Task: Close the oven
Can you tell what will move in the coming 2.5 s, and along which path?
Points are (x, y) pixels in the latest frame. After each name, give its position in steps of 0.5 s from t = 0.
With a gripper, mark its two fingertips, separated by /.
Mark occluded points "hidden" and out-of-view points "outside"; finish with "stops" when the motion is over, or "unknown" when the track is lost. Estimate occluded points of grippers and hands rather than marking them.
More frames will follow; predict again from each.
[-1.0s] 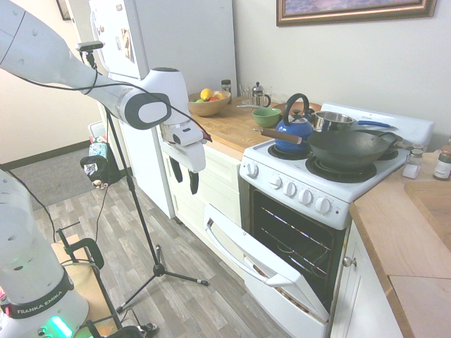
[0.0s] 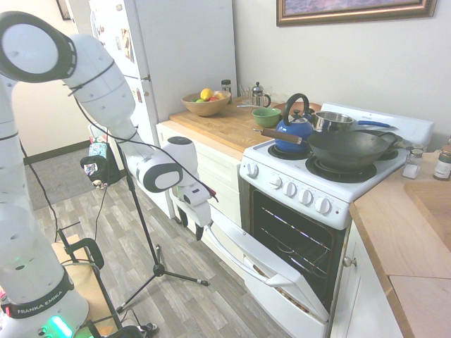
white oven door: (265, 262) (265, 262) (266, 261) (271, 258) (278, 252) (284, 249)
gripper: (199, 237)/(187, 225) (227, 241)/(215, 228) (232, 251)/(220, 238) (240, 242)/(227, 230) (249, 222)/(236, 211) (262, 204)/(249, 195)

